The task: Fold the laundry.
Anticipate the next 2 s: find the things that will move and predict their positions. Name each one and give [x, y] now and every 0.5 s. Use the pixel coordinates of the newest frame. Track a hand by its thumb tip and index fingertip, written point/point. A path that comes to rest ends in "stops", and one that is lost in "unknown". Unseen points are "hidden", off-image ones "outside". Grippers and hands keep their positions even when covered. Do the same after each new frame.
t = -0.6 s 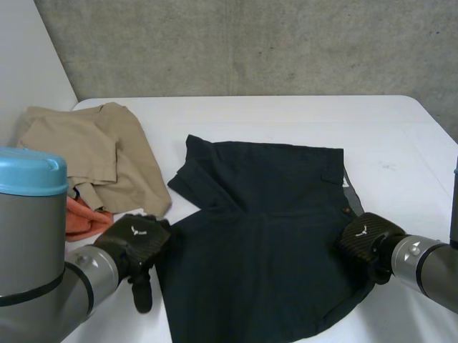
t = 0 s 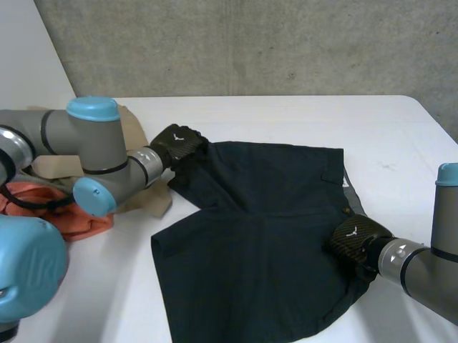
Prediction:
black shorts: [261, 239] [259, 238] [257, 232] [255, 221] [258, 218]
left robot hand: [179, 182]/[206, 149] [169, 189]/[182, 163] [162, 255]/[187, 206] [173, 336]/[196, 288] [188, 329]/[200, 299]
right robot hand: [352, 273]/[326, 249] [354, 269]/[335, 247] [346, 245]/[329, 222] [341, 215]/[331, 191] [345, 211]/[336, 187]

